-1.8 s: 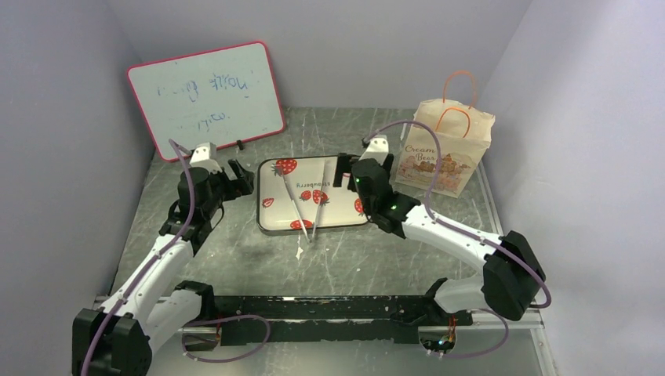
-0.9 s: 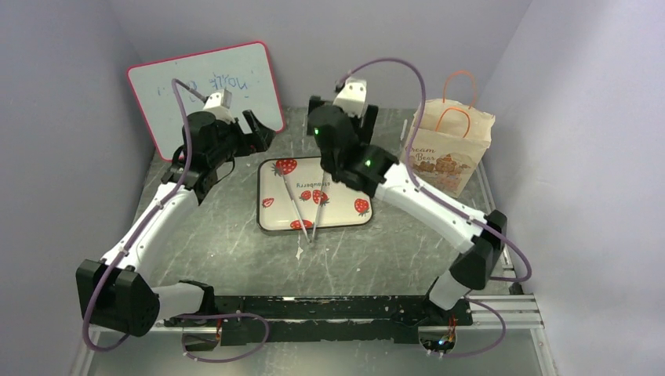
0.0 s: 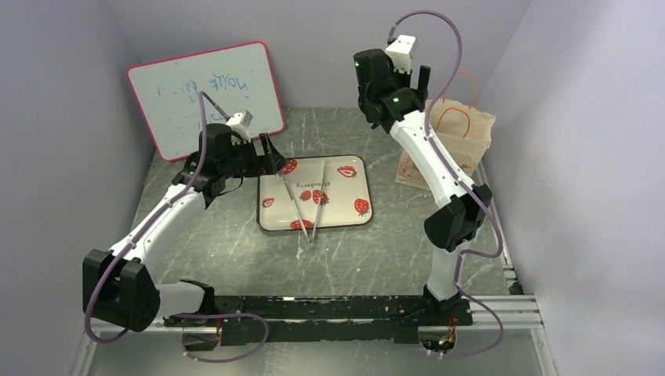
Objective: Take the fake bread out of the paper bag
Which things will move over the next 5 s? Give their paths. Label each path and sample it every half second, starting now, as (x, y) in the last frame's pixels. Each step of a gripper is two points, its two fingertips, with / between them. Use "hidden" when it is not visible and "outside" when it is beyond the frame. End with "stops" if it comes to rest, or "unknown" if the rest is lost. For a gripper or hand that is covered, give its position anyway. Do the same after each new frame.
paper bag with orange handles: (445, 149) (445, 149) (445, 149) (445, 148) (444, 149) (432, 147) (417, 143) (411, 124) (401, 123) (397, 122) (395, 122)
strawberry-print tray: (315, 193) (315, 193) (315, 193) (315, 193) (315, 193) (315, 193) (315, 193) (320, 192) (338, 187) (362, 186) (386, 184)
metal tongs with white handles: (306, 200) (306, 200) (306, 200) (306, 200) (306, 200) (306, 200) (306, 200) (311, 199) (330, 194) (354, 192) (378, 190)
robot's left gripper: (266, 164)/(288, 162) (262, 182)/(286, 179) (256, 190)/(281, 185) (253, 193)/(278, 187) (233, 212)/(257, 199) (234, 219)/(243, 213) (240, 215)/(247, 211) (253, 206)/(261, 203) (274, 195)/(282, 192) (299, 184)/(308, 182) (324, 182)/(333, 181)
robot's right gripper: (395, 87)/(427, 94) (406, 101)/(437, 108) (401, 113)/(430, 118) (409, 119)/(421, 121) (417, 117)/(418, 117) (418, 113)/(418, 113) (405, 103)/(406, 103) (399, 83)/(399, 83) (390, 66)/(390, 66) (384, 61)/(385, 61) (392, 60)/(392, 60)

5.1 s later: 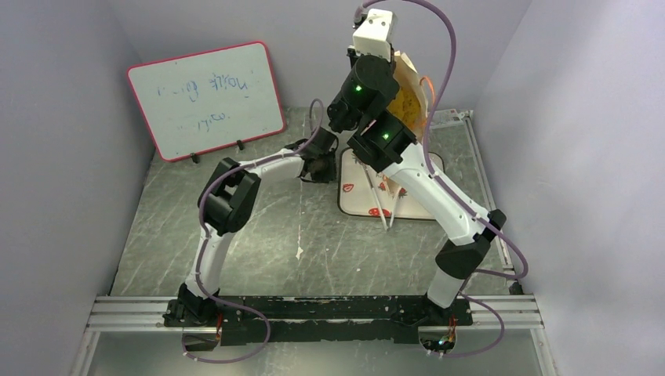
paper bag with orange handles: (394, 122) (395, 122) (386, 118) (343, 135) (331, 155) (319, 167) (314, 170) (309, 173) (305, 175) stops
strawberry-print tray: (393, 184) (407, 184) stops
metal tongs with white handles: (386, 190) (401, 190) stops
yellow-orange fake bread: (403, 110) (406, 110) (392, 108) (348, 116) hidden hidden hidden hidden (295, 180) stops
robot's left gripper: (332, 183)/(340, 182) (346, 189)/(355, 188) (296, 202)/(318, 194) (249, 186)/(272, 171) (219, 190)/(241, 169) (215, 189)/(236, 168) (214, 192)/(235, 170) (209, 189)/(232, 167) (202, 139)/(228, 119) (240, 90)/(267, 90) (259, 107)/(280, 116)
robot's right gripper: (393, 61)/(394, 61) (396, 62)/(397, 62) (387, 56)/(388, 56) (299, 91)/(299, 90) (283, 125)/(284, 125) (282, 149)/(282, 149) (256, 176)/(273, 165) (250, 172)/(274, 157) (252, 147)/(281, 132) (289, 109)/(326, 102) (331, 107)/(366, 105)

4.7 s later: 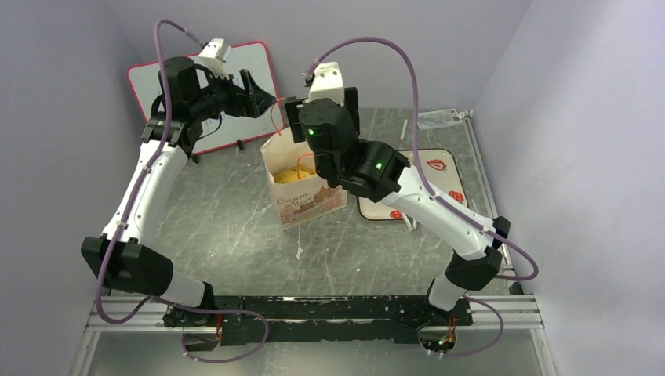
paper bag with orange handles: (304, 176) (304, 176) (304, 176) (304, 176) (305, 175) (304, 170) (297, 162) (289, 160) (282, 159) (281, 160) (272, 162)
metal tongs with white handles: (404, 190) (404, 190) (404, 190) (404, 190) (404, 190) (404, 190) (404, 190) (404, 190) (404, 190) (398, 191) (380, 191)
yellow-orange fake bread: (296, 180) (296, 180) (296, 180) (296, 180) (296, 179) (294, 175) (291, 167) (284, 167) (277, 166) (276, 165) (267, 167)
robot's left gripper: (252, 94)/(276, 99) (263, 117)/(283, 126) (285, 128)/(302, 138) (287, 131)/(304, 142) (293, 134)/(305, 142) (299, 137)/(300, 137) (288, 127)/(288, 127) (283, 127)/(284, 127) (273, 126)/(273, 126) (268, 127)/(269, 127) (254, 127)/(254, 128)
robot's right gripper: (304, 112)/(340, 107) (334, 109)/(369, 108) (362, 117)/(399, 120) (375, 135)/(409, 140) (379, 152)/(412, 155) (388, 166)/(419, 169) (388, 182)/(418, 185) (382, 190)/(410, 192) (381, 193)/(397, 194) (384, 193)/(388, 194) (378, 195)/(378, 195)

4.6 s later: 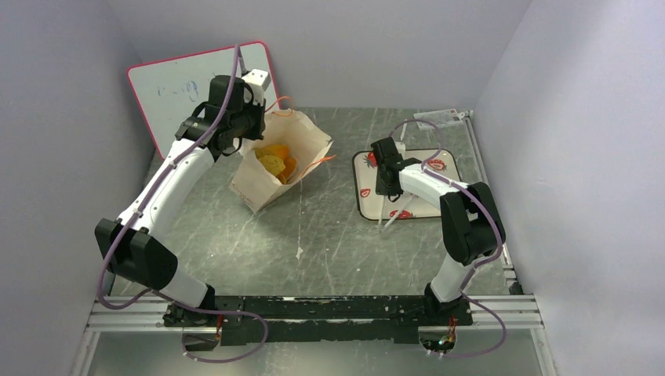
paper bag with orange handles: (279, 160) (270, 162) (256, 168) (243, 176) (238, 180) (236, 185) (234, 190) (236, 195) (240, 199) stops
metal tongs with white handles: (394, 190) (376, 191) (344, 191) (321, 193) (317, 194) (315, 193) (312, 191) (312, 191) (312, 192) (316, 190) (323, 185)
yellow-orange fake bread: (274, 165) (264, 168) (248, 174) (233, 180) (228, 185) (225, 191) (223, 197) (226, 203) (230, 208) stops
robot's left gripper: (266, 126)/(267, 126) (251, 128)/(252, 128) (232, 134)/(233, 134) (210, 148)/(211, 148) (206, 150)/(207, 150) (199, 156)/(200, 156) (197, 161)/(198, 161) (205, 167)/(206, 167) (215, 168)/(216, 169) stops
robot's right gripper: (385, 193)/(386, 193) (371, 196)/(372, 196) (328, 186)/(329, 186) (304, 202)/(304, 201) (298, 211)/(318, 196) (303, 192)/(329, 179) (306, 204)/(332, 193) (306, 212)/(331, 201) (304, 211)/(328, 202) (307, 207)/(322, 201) (314, 208)/(328, 203)

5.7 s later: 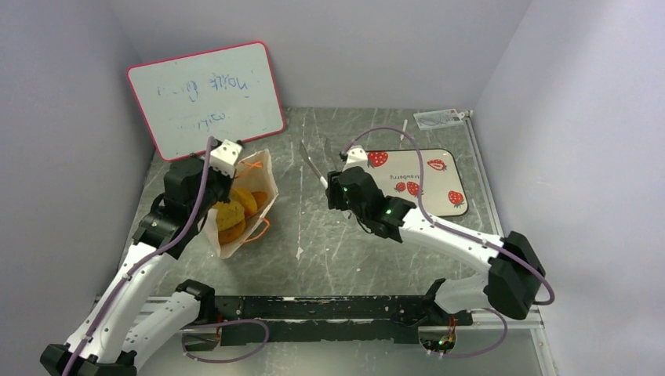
paper bag with orange handles: (237, 204) (244, 219) (244, 219) (230, 220) (243, 195) (257, 176) (262, 176) (265, 178) stops
metal tongs with white handles: (332, 179) (338, 171) (342, 179) (342, 188) (343, 193) (344, 201) (337, 213) (321, 215) (309, 211) (301, 210) (298, 209)
yellow-orange fake bread: (235, 213) (245, 225) hidden (235, 225) (248, 201) (265, 177) (270, 176) stops
robot's left gripper: (233, 172)/(234, 172) (263, 188)/(264, 189) (254, 193)/(255, 193) (238, 198)/(239, 198) (256, 180)/(256, 180) (276, 159)/(277, 159) (279, 158)/(280, 158) (280, 161)/(281, 161) (281, 162)/(281, 162) (280, 161)/(280, 161) (276, 158)/(277, 159)
robot's right gripper: (328, 190)/(343, 187) (336, 172)/(352, 170) (339, 189)/(354, 186) (344, 198)/(358, 194) (346, 206)/(360, 201) (351, 215)/(364, 208) (343, 228)/(354, 221) (325, 229)/(336, 221) (311, 221)/(322, 213) (302, 227)/(312, 218) (301, 230)/(311, 220)

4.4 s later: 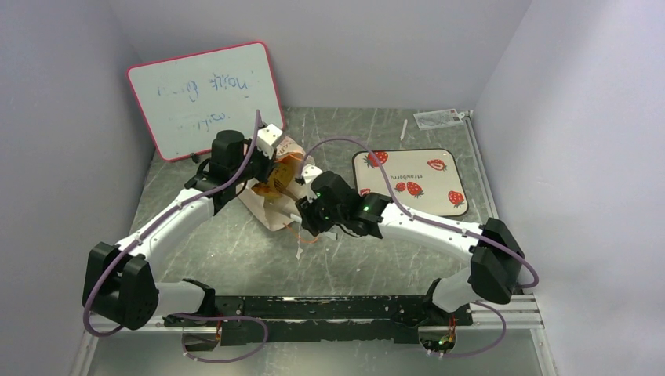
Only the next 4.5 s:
metal tongs with white handles: (301, 210) (299, 209) (296, 209) (295, 210) (295, 211) (294, 211) (296, 217) (297, 222) (298, 224) (303, 221)
robot's left gripper: (281, 162)/(281, 162) (276, 158)/(277, 159) (277, 161)/(277, 161) (278, 162)/(278, 163) (278, 163)/(278, 163) (278, 163)/(278, 163) (279, 164)/(279, 165) (286, 182)/(286, 183) (284, 182)/(285, 182) (281, 178)/(282, 178)
robot's right gripper: (304, 225)/(314, 216) (301, 229)/(312, 219) (301, 231)/(311, 221) (301, 232)/(312, 222) (300, 236)/(310, 227) (301, 234)/(311, 225) (298, 239)/(308, 230) (297, 246)/(310, 235) (302, 241)/(307, 237) (310, 238)/(315, 234)

